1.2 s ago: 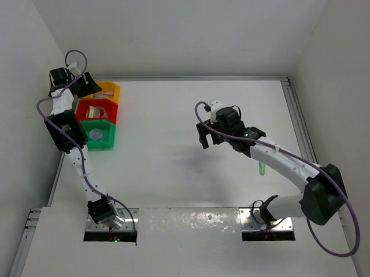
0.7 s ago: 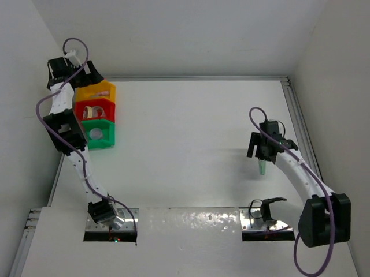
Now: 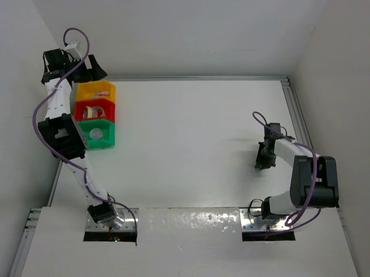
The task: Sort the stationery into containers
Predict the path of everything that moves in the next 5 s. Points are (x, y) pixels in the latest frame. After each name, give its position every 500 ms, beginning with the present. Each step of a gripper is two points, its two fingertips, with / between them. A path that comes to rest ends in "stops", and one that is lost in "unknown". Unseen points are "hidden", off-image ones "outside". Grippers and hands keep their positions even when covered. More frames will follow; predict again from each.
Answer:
light green highlighter: (262, 166) hidden hidden hidden hidden (136, 90) (109, 85) (97, 86) (99, 90) (101, 93) (102, 95)
robot's left gripper: (91, 75)/(106, 74) (131, 81)/(138, 84) (161, 99)/(166, 104) (168, 106)/(171, 109) (169, 109)/(170, 109) (109, 77)/(110, 77) (93, 78)/(94, 78) (89, 89)/(97, 86) (77, 79)/(94, 76) (154, 112)/(167, 124) (155, 149)/(166, 164)
robot's right gripper: (259, 167)/(260, 167) (219, 142)/(222, 141) (179, 117)/(181, 116) (173, 117)/(175, 115) (171, 118)/(176, 115) (178, 129)/(195, 119) (189, 140)/(206, 130) (191, 140)/(208, 131) (215, 128)/(236, 124) (258, 148)/(277, 157) (258, 149)/(277, 159)

